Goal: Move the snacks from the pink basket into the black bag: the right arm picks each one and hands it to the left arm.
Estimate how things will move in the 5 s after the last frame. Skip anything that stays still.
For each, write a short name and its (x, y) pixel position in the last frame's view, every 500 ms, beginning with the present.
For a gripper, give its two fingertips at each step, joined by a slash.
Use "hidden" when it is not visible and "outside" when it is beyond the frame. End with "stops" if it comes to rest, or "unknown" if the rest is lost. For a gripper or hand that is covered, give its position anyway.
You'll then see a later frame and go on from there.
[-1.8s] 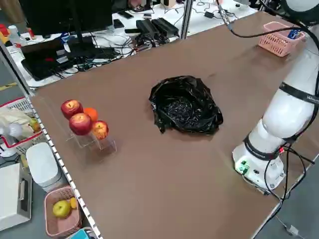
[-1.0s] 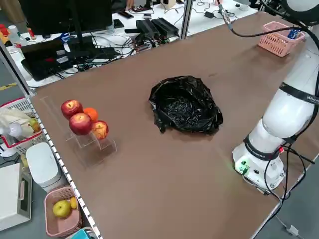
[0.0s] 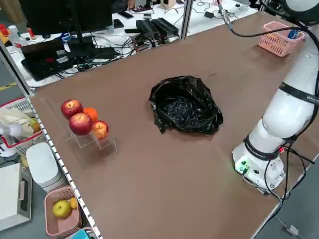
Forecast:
left gripper: outside outside (164, 4)/(167, 3) (164, 6)/(167, 4) (164, 7)/(167, 6) (164, 9)/(167, 7) (164, 10)/(167, 9) (164, 11)/(167, 9) (164, 11)/(167, 9) stops
right gripper: (302, 24)/(309, 27) (300, 25)/(307, 28) (298, 26)/(306, 29) (297, 27)/(305, 31) (295, 29)/(303, 32) (294, 30)/(302, 34) (292, 31)/(300, 35) (292, 32)/(300, 36) stops

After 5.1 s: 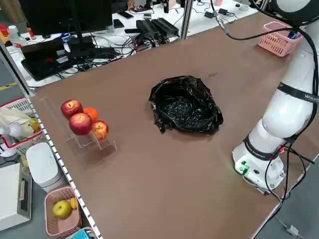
blue Oreo box: (292, 36) (292, 36) (292, 35) (293, 34) (293, 32) (295, 26) hidden hidden (264, 15) (257, 15) (245, 13)
left gripper: (165, 13)/(168, 11) (165, 14)/(168, 12) (166, 15)/(169, 13) (166, 15)/(169, 13) (166, 16)/(169, 14) (166, 16)/(169, 14) (169, 18)/(172, 16) (174, 21)/(177, 19) (184, 22)/(187, 20) (195, 21)/(197, 18) (207, 18)/(208, 14)
right gripper: (291, 33)/(299, 37) (291, 33)/(298, 37) (292, 33)/(298, 36) (292, 32)/(298, 36) (292, 30)/(298, 34) (294, 24)/(300, 27) (291, 19)/(297, 22) (285, 15)/(290, 19) (272, 12)/(276, 17) (260, 10)/(264, 15) (250, 8)/(254, 14)

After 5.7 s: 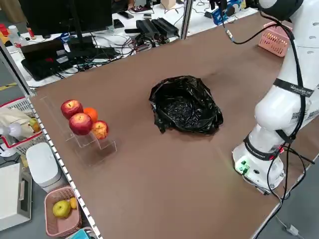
blue Oreo box: (228, 11) (227, 14) (226, 17) (226, 18) (225, 18) (217, 22) (199, 40) (191, 56) (189, 71) (186, 83) (183, 82)
left gripper: (223, 14)/(222, 8) (225, 17)/(224, 12) (228, 20)/(225, 15) (228, 21)/(225, 16) (227, 21)/(224, 16) (218, 26)/(216, 19) (200, 43)/(198, 36) (192, 59)/(190, 52) (190, 73)/(188, 67) (187, 85)/(186, 79) (184, 85)/(183, 79)
right gripper: (236, 6)/(239, 11) (235, 8)/(238, 14) (234, 11)/(237, 16) (234, 11)/(238, 18) (233, 10)/(238, 18) (236, 9)/(239, 15) (234, 8)/(237, 14) (243, 9)/(245, 14) (258, 11)/(261, 16) (272, 13)/(276, 17) (280, 15)/(284, 19)

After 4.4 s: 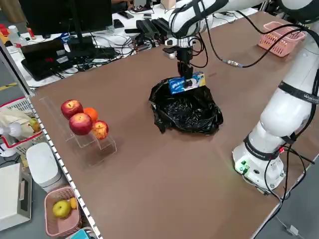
blue Oreo box: (187, 83) (183, 82) (180, 85) (179, 94) stops
left gripper: (188, 85)/(186, 79) (185, 85)/(183, 79) (182, 86)/(181, 78) (183, 83)/(181, 73) (184, 61)/(183, 53) (184, 40)/(185, 33) (182, 22)/(184, 18) (177, 13)/(180, 10) (177, 9)/(180, 7) (176, 6)/(179, 4) (177, 4)/(180, 2)
right gripper: (271, 13)/(274, 17) (278, 15)/(282, 19) (285, 16)/(289, 20) (284, 19)/(289, 23) (283, 23)/(288, 26) (282, 27)/(287, 30) (281, 30)/(286, 33) (279, 32)/(284, 35) stops

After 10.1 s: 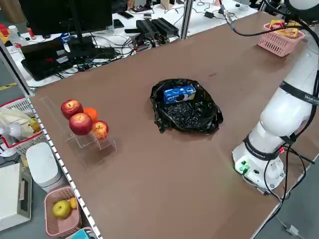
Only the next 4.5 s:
yellow chip bag: (284, 30) (280, 21) (277, 13) (268, 11) (257, 10) (245, 10) (238, 12) (235, 16) (233, 20) (231, 24)
left gripper: (170, 4)/(173, 2) (172, 9)/(175, 7) (174, 14)/(177, 12) (176, 16)/(180, 14) (178, 18)/(184, 16) (180, 19)/(187, 18) (180, 20)/(189, 20) (188, 21)/(196, 19) (198, 21)/(204, 18) (206, 22)/(211, 17)
right gripper: (284, 25)/(287, 27) (281, 18)/(284, 20) (279, 10)/(282, 12) (270, 8)/(273, 10) (259, 8)/(261, 10) (247, 8)/(250, 10) (240, 11)/(242, 13) (236, 16)/(239, 18) (234, 21)/(237, 23) (232, 25)/(235, 27)

